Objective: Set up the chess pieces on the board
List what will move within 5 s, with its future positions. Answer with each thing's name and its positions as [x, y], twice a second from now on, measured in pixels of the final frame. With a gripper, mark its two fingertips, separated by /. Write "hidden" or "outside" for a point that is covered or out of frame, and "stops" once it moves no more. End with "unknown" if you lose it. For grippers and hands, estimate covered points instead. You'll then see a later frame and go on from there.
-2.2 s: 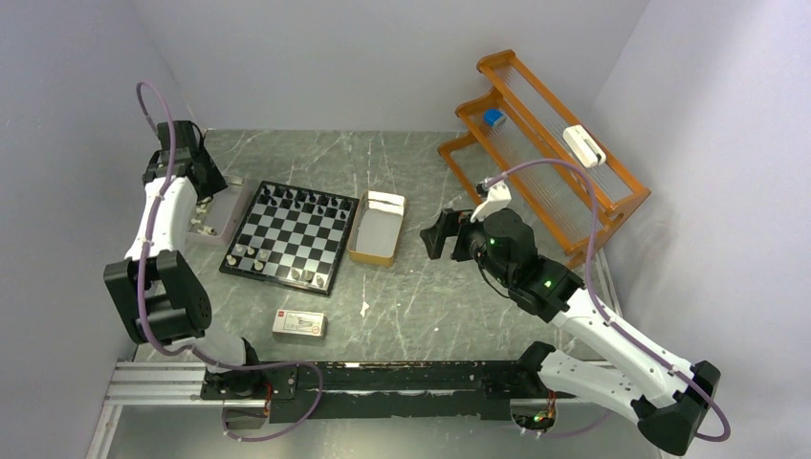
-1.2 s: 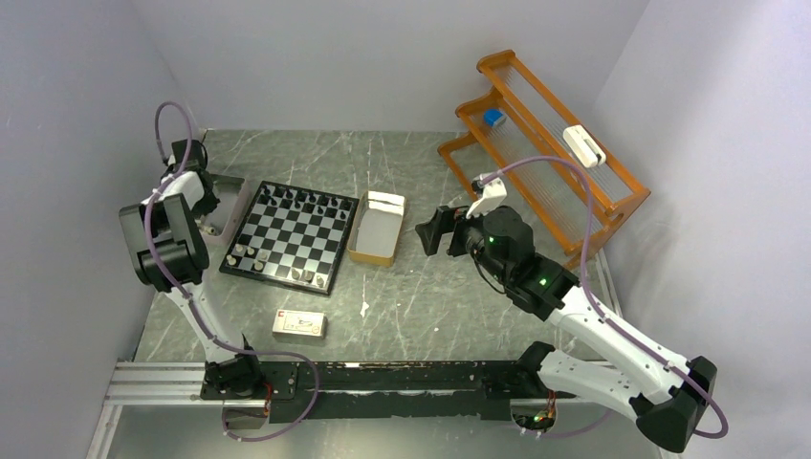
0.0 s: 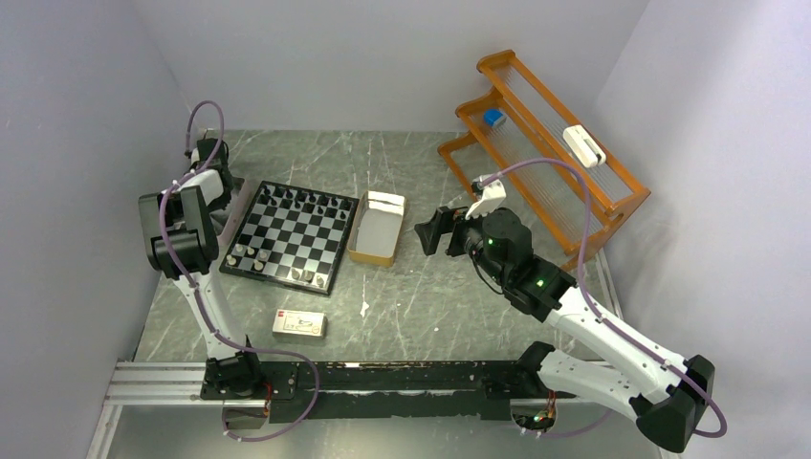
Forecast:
robot's left gripper: [201, 212]/[209, 210] [200, 212]/[207, 211] [199, 212]/[209, 210] [200, 213]/[206, 212] [203, 212]/[205, 212] [210, 209]/[211, 209] [218, 194]/[220, 193] [241, 200]/[242, 200] [274, 231]/[275, 231] [283, 253]/[284, 253] [281, 254]/[282, 253]
robot's right gripper: [417, 225]/[452, 218] [417, 226]/[452, 219] [418, 226]/[453, 219] [418, 226]/[453, 219] [419, 227]/[454, 220] [421, 229]/[455, 222] [422, 230]/[456, 222] [432, 233]/[466, 225] [441, 237]/[476, 230] stops

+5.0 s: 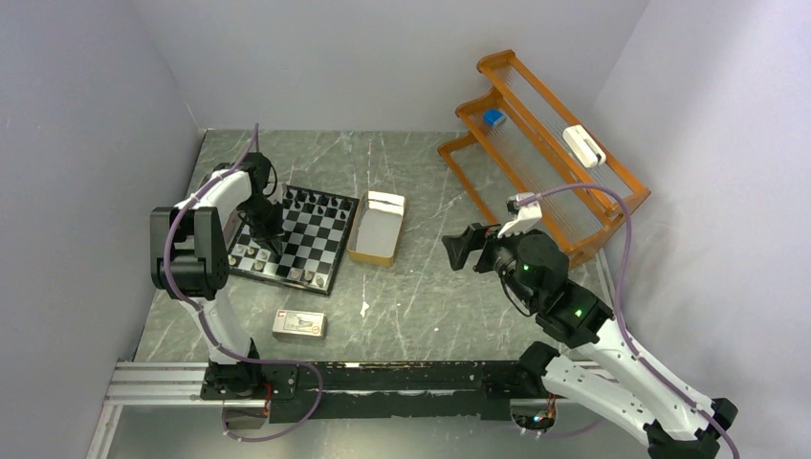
robot's right gripper: [444, 236]/[480, 230] [438, 239]/[472, 232] [435, 239]/[468, 233] [436, 239]/[468, 233] [436, 239]/[469, 233] [431, 242]/[461, 236] [414, 247]/[439, 242] [420, 251]/[444, 244] stops

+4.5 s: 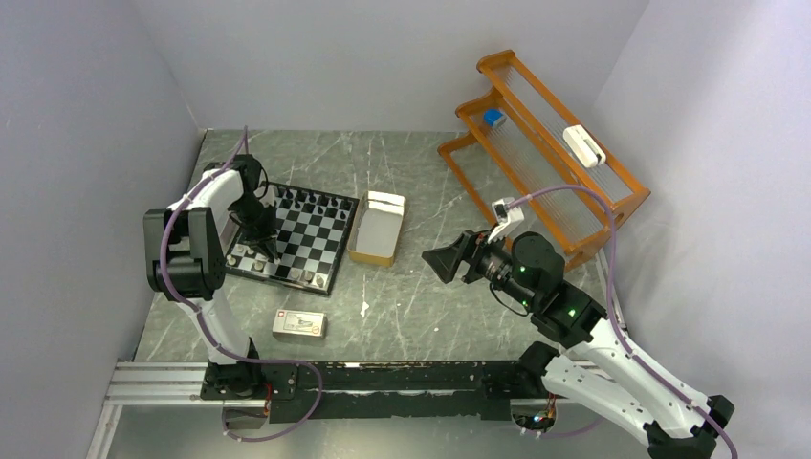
robot's left gripper: [275, 258]/[277, 257] [272, 255]/[278, 254] [273, 261]/[278, 260] [279, 259]/[282, 259] [276, 260]/[279, 259] [277, 257]/[279, 257] [266, 247]/[275, 246] [202, 207]/[212, 203] [201, 196]/[209, 194] [204, 205]/[210, 204] [199, 200]/[205, 200]
robot's right gripper: [424, 252]/[449, 245] [424, 252]/[449, 245] [424, 252]/[449, 245] [424, 252]/[449, 246] [425, 252]/[450, 245] [425, 253]/[450, 246] [425, 253]/[450, 246] [428, 249]/[457, 240] [423, 245]/[453, 236] [412, 239]/[441, 229] [414, 239]/[444, 228]

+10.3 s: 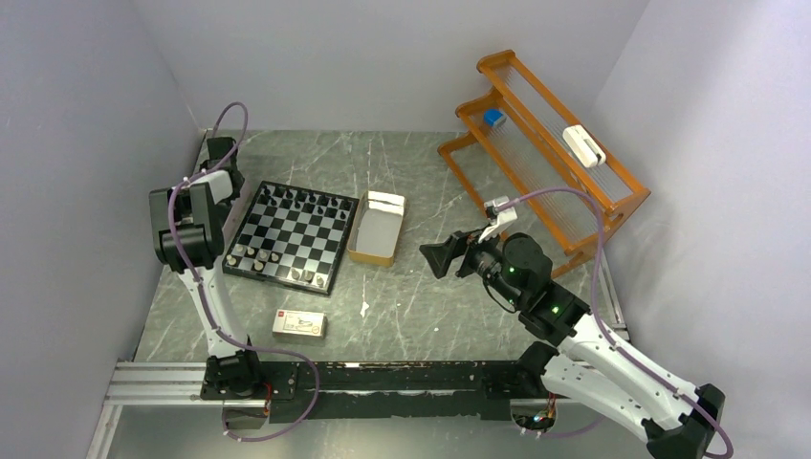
robot's left gripper: [210, 201]/[211, 201] [216, 213]/[217, 213] [206, 193]/[220, 189] [204, 184]/[211, 183] [206, 201]/[213, 201] [206, 200]/[214, 200] [209, 202]/[215, 202] [214, 200]/[223, 199] [219, 200]/[222, 200] stops

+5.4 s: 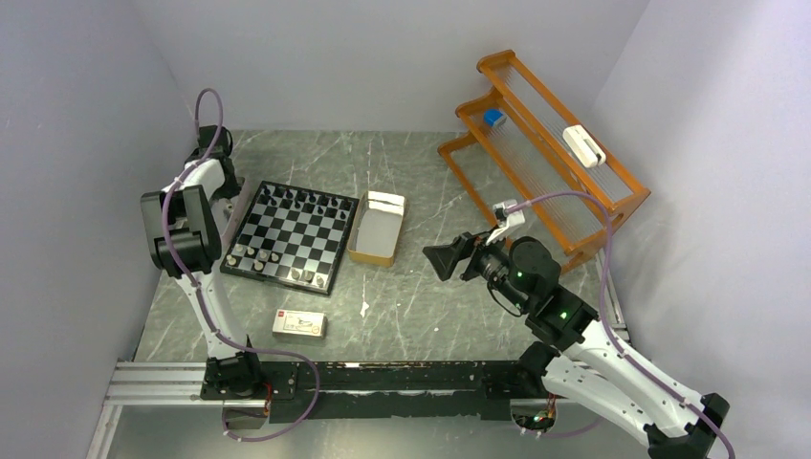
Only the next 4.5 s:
robot's left gripper: [219, 199]/[228, 197] [220, 204]/[226, 203] [221, 202]/[222, 202] [217, 186]/[218, 186] [241, 167]/[242, 166] [275, 179]/[276, 179] [296, 185]/[297, 185] [307, 187]/[308, 187] [310, 187]/[311, 187] [315, 197]/[316, 196]
robot's right gripper: [425, 247]/[454, 238] [424, 247]/[453, 238] [422, 247]/[451, 239] [421, 246]/[450, 238] [412, 248]/[438, 241] [369, 223]/[386, 219] [309, 213]/[327, 209] [300, 206]/[320, 202] [300, 200]/[314, 197] [310, 209]/[315, 207]

